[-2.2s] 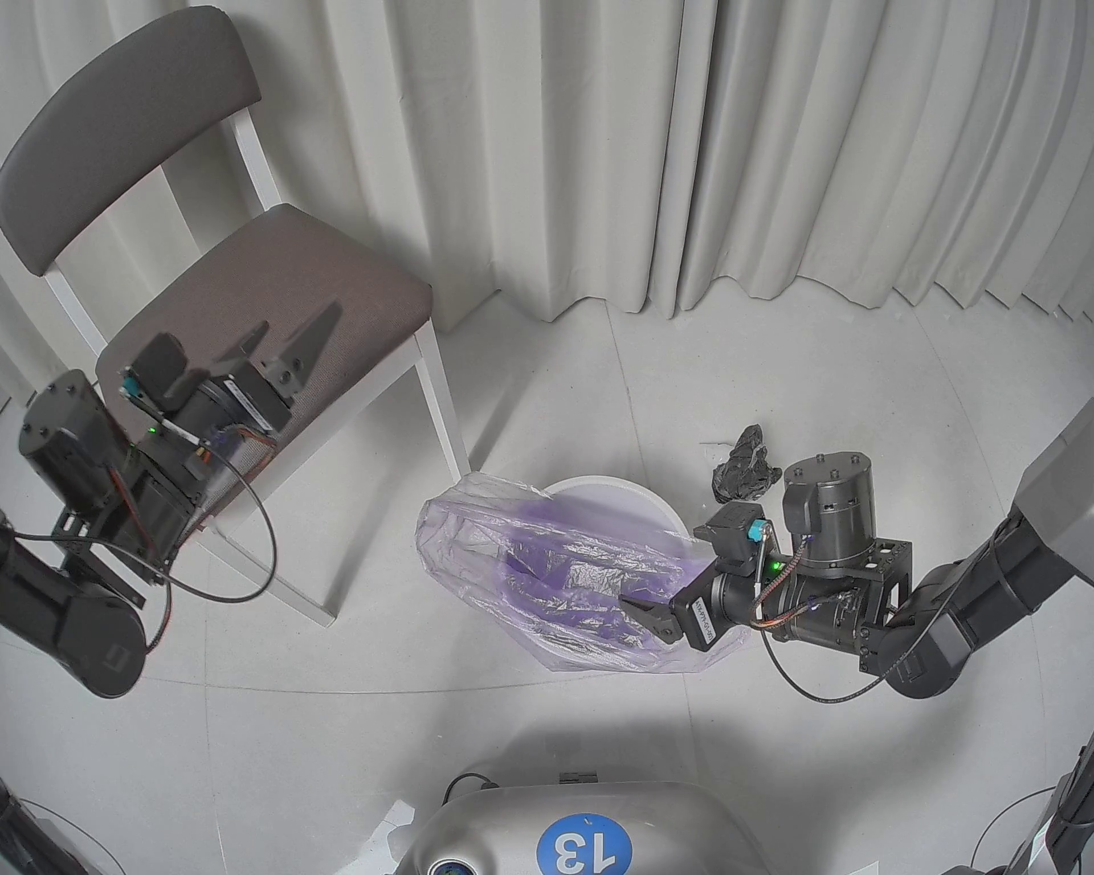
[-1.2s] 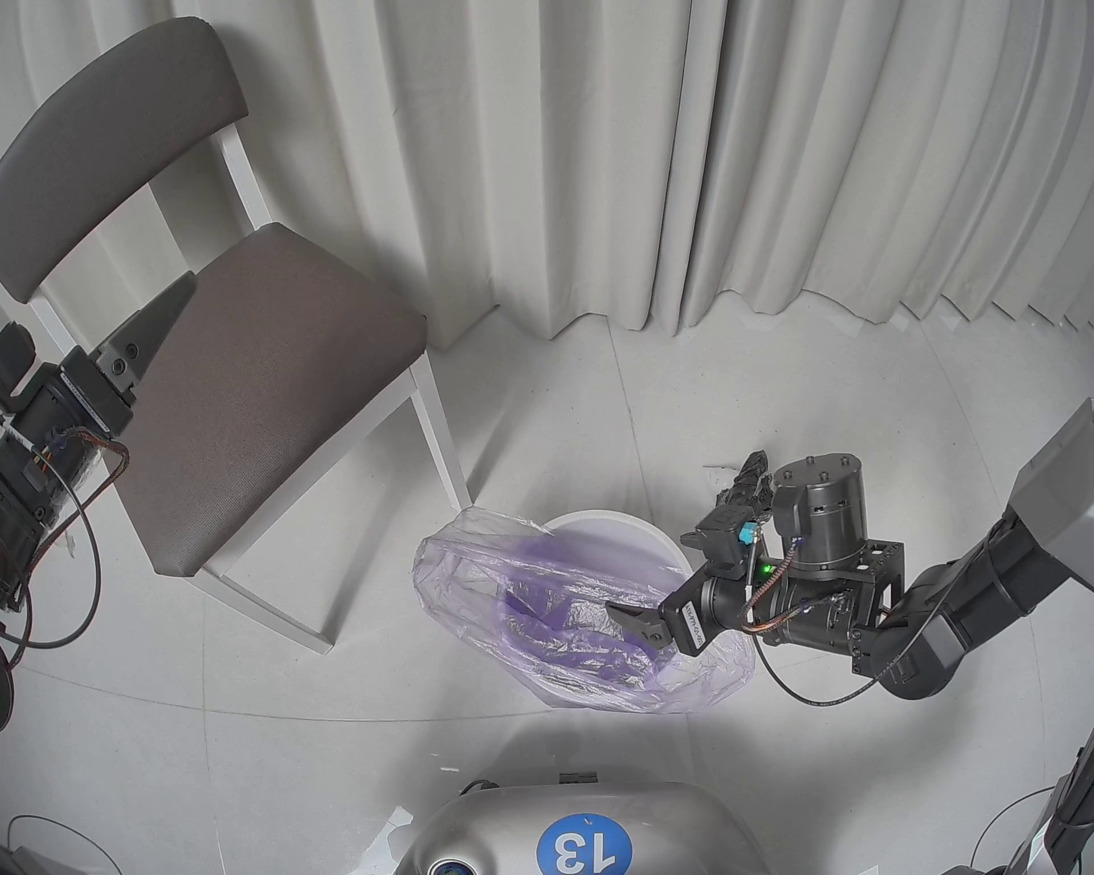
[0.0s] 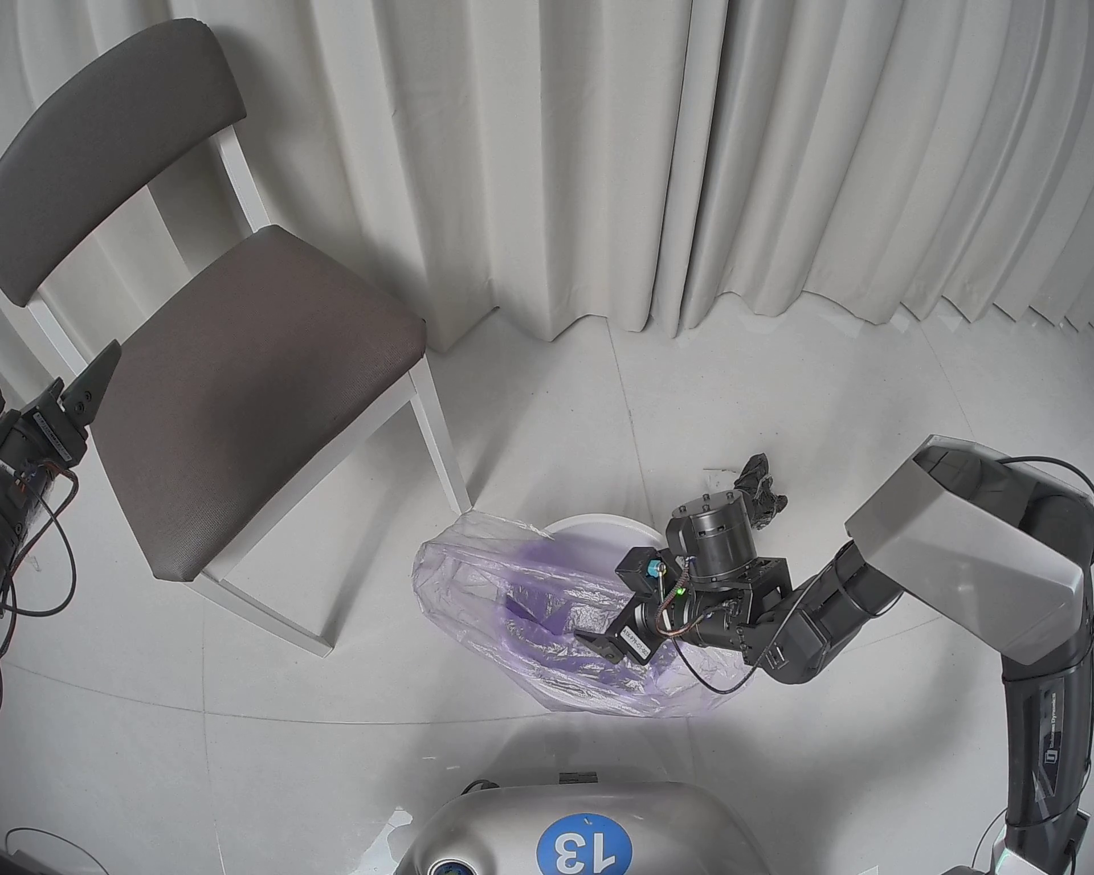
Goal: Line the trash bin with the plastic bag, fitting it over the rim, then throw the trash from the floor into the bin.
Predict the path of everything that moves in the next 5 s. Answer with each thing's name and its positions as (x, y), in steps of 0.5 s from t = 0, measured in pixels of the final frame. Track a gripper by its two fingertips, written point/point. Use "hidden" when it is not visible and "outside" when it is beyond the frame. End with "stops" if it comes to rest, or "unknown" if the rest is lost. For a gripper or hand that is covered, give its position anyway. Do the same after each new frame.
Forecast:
purple plastic bag: (576, 620) (575, 620) (580, 610) (585, 592) (585, 581) (587, 577) (588, 578) (587, 584) (588, 585) (590, 589) (591, 595)
robot's left gripper: (62, 386)/(118, 355) (56, 387)/(112, 355) (51, 406)/(106, 376) (51, 411)/(106, 382) (48, 411)/(103, 381) (49, 416)/(103, 387) (48, 415)/(103, 386) (48, 419)/(103, 390) (46, 424)/(100, 396) stops
robot's right gripper: (578, 637)/(630, 572) (597, 604)/(600, 601) (610, 542)/(613, 539) (621, 470)/(624, 467) (631, 444)/(634, 442) (638, 439)/(641, 437) (643, 432)/(646, 431) (613, 479)/(681, 444) (629, 526)/(693, 481) (675, 544)/(732, 495) (696, 556)/(748, 508)

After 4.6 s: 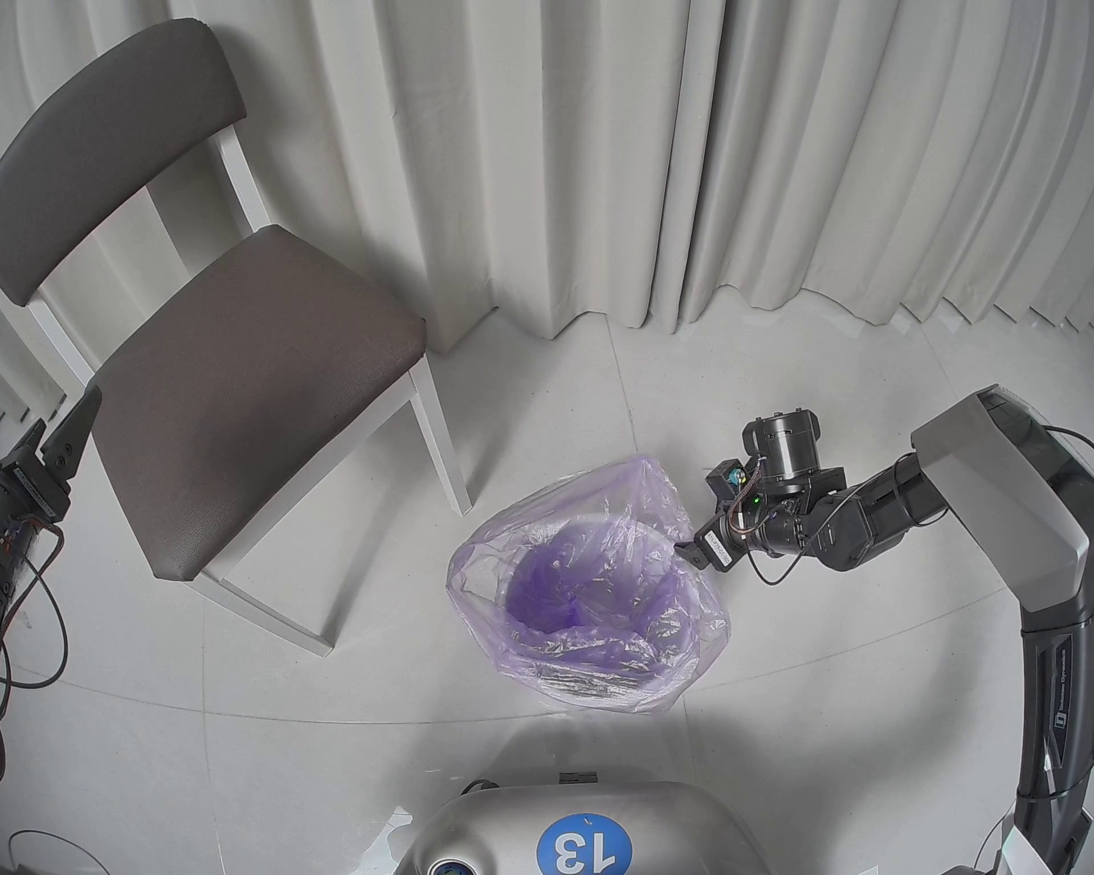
purple plastic bag: (590, 590) (591, 596) (591, 598) (590, 600) (590, 602) (590, 602) (590, 602) (590, 602) (590, 603) (591, 607) (593, 615)
robot's left gripper: (44, 428)/(98, 400) (45, 431)/(100, 404) (50, 438)/(104, 412) (52, 436)/(108, 412) (144, 403)/(207, 398) (266, 437)/(344, 457) (389, 520)/(469, 553) (420, 545)/(491, 576) (396, 553)/(463, 569) (408, 577)/(472, 585) (416, 617)/(480, 628)
robot's right gripper: (681, 551)/(736, 501) (697, 558)/(749, 511) (697, 574)/(747, 529) (701, 521)/(759, 474) (704, 479)/(775, 439) (726, 519)/(800, 505) (749, 536)/(825, 512) (735, 561)/(811, 534) (724, 580)/(799, 552) (723, 592)/(796, 564) (723, 601)/(796, 572)

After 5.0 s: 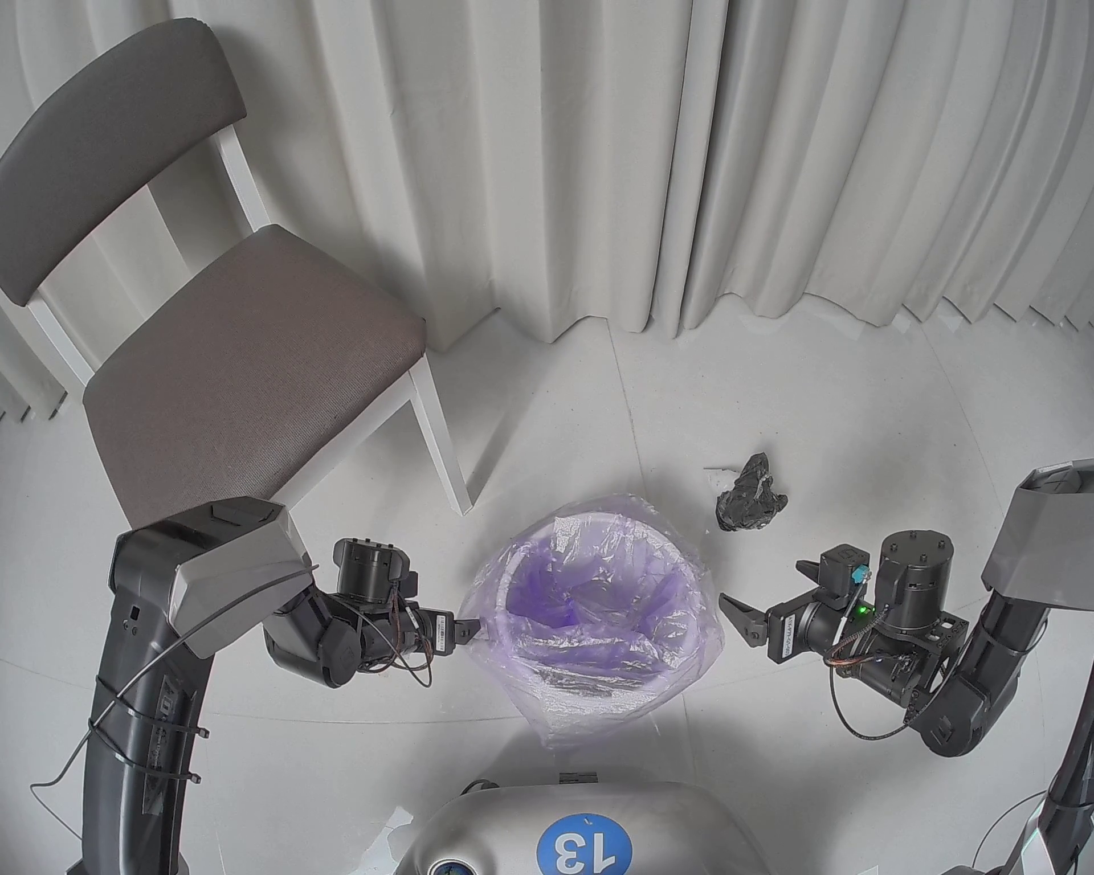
robot's left gripper: (416, 617)/(480, 628) (419, 577)/(484, 585) (448, 537)/(513, 545) (453, 531)/(519, 542) (450, 501)/(517, 506) (432, 482)/(504, 481) (448, 516)/(515, 519) (454, 553)/(518, 559) (429, 530)/(499, 522) (407, 530)/(479, 521) (386, 524)/(461, 514)
robot's right gripper: (723, 601)/(796, 572) (729, 599)/(803, 565) (747, 578)/(823, 541) (787, 555)/(856, 516) (792, 565)/(859, 528) (751, 605)/(818, 570) (748, 612)/(815, 578) (743, 630)/(809, 596) (718, 651)/(786, 616) (672, 638)/(744, 601) (665, 656)/(723, 626)

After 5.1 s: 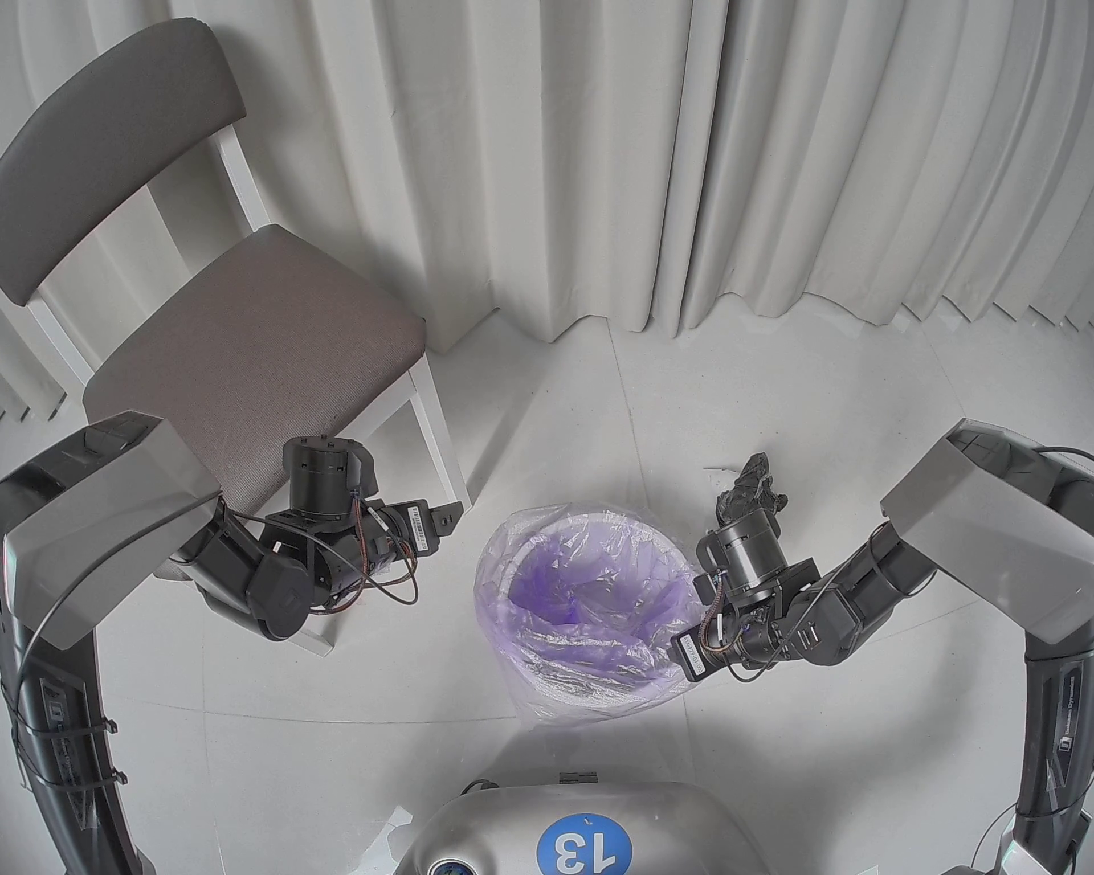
robot's left gripper: (384, 523)/(459, 514) (379, 516)/(454, 505) (371, 511)/(448, 500) (368, 505)/(446, 494) (341, 495)/(421, 480) (325, 488)/(404, 472) (268, 503)/(340, 485) (203, 503)/(269, 480) (180, 500)/(246, 480) stops
robot's right gripper: (677, 653)/(712, 635) (705, 657)/(709, 655) (723, 678)/(726, 676) (702, 674)/(705, 672) (694, 589)/(698, 588) (700, 593)/(712, 590) (701, 643)/(769, 604) (623, 602)/(685, 551) (563, 625)/(616, 583) (581, 639)/(604, 619) (601, 676)/(603, 673)

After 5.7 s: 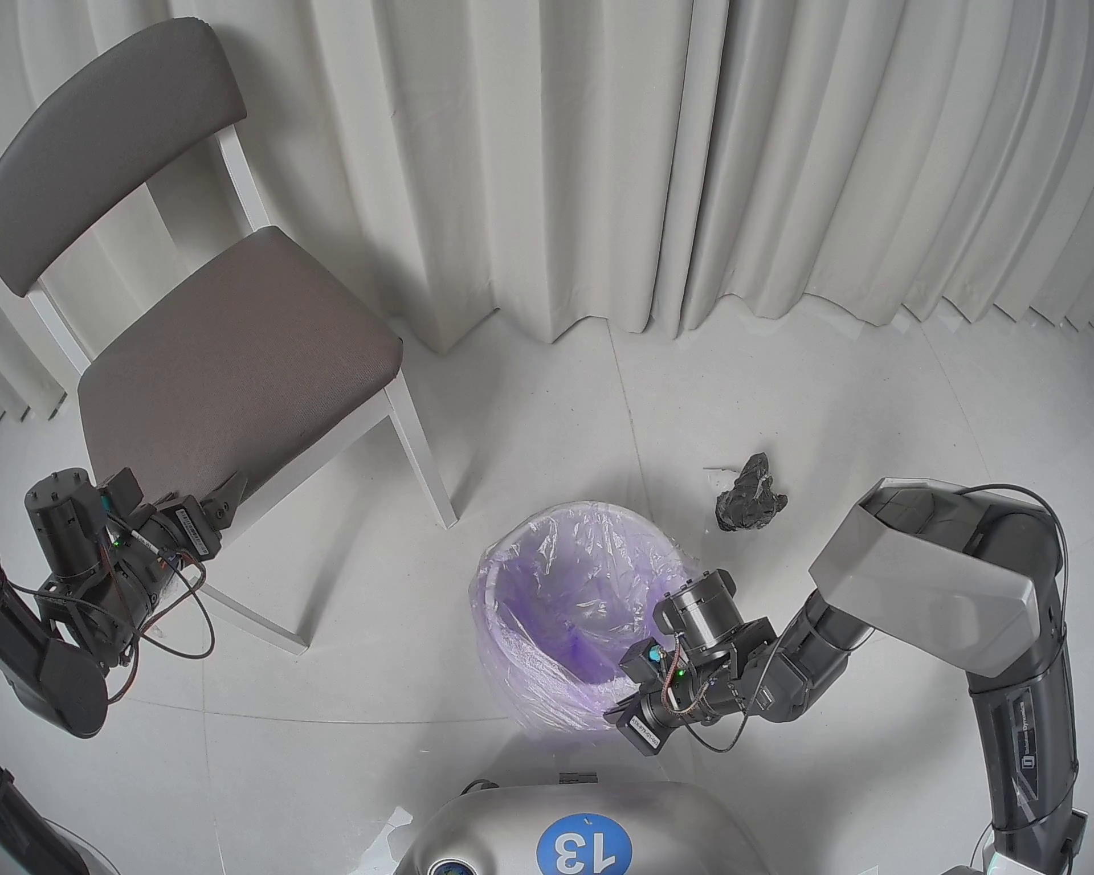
purple plastic bag: (585, 617) (583, 590) (590, 578) stops
white round trash bin: (586, 598) (585, 569) stops
robot's left gripper: (176, 502)/(243, 482) (175, 500)/(242, 481) (169, 497)/(236, 477) (167, 496)/(233, 476) (166, 495)/(232, 474) (165, 494)/(232, 473) (165, 496)/(232, 476) (165, 496)/(232, 476) (161, 500)/(228, 480) (156, 501)/(223, 480) (153, 497)/(220, 476)
robot's right gripper: (610, 718)/(612, 715) (639, 648)/(641, 645) (654, 641)/(656, 638) (644, 664)/(692, 613) (651, 632)/(700, 579) (590, 654)/(642, 602) (577, 683)/(623, 635) (602, 669)/(605, 667) (618, 673)/(620, 671) (613, 693)/(654, 649) (595, 678)/(644, 618)

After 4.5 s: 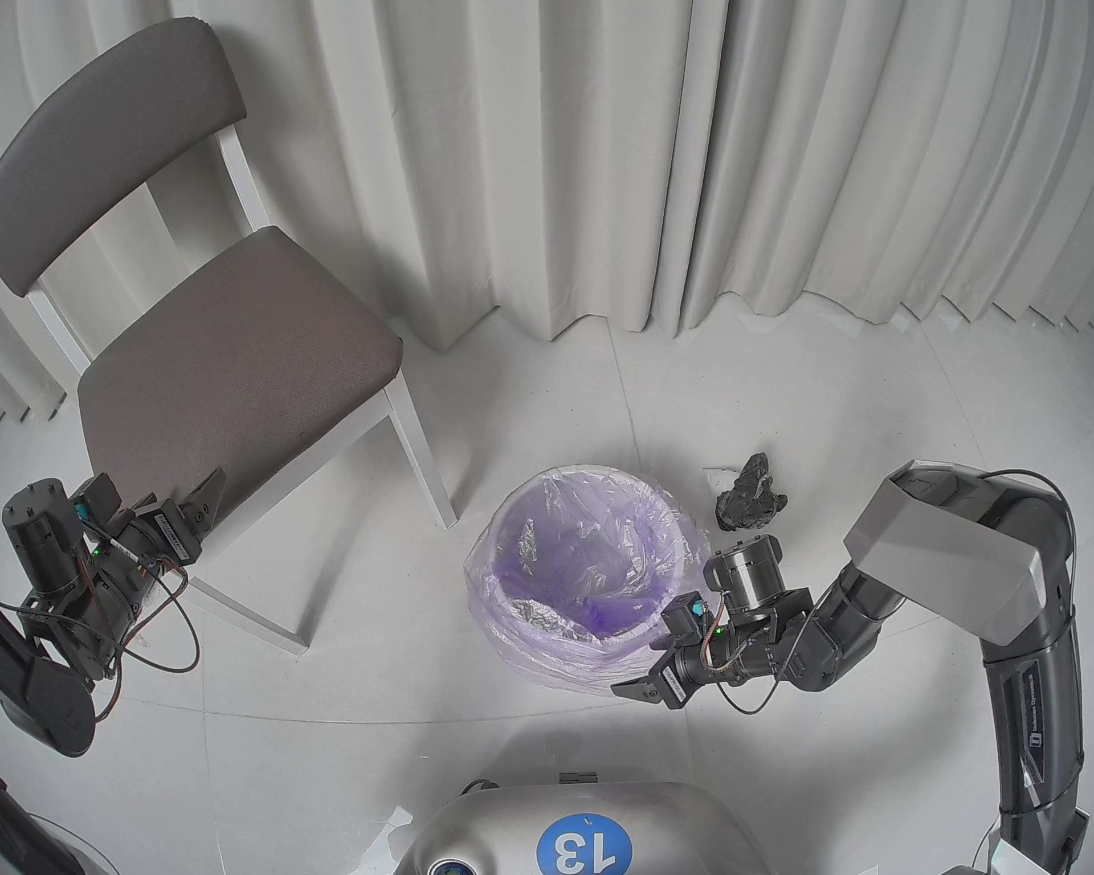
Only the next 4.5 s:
purple plastic bag: (588, 581) (588, 581) (588, 581) (588, 581) (589, 578) (590, 572) (591, 566) (598, 556) stops
robot's left gripper: (156, 501)/(223, 480) (153, 497)/(220, 476) (151, 495)/(218, 475) (152, 496)/(219, 475) (150, 496)/(217, 475) (144, 497)/(210, 476) (139, 493)/(205, 471) (134, 486)/(199, 464) (136, 490)/(201, 468) (126, 489)/(190, 466)
robot's right gripper: (613, 693)/(654, 649) (595, 678)/(644, 618) (586, 686)/(634, 631) (611, 662)/(613, 660) (617, 662)/(619, 659) (630, 663)/(632, 661) (636, 637)/(638, 636) (669, 609)/(671, 608) (683, 602)/(685, 600) (695, 600)/(697, 597)

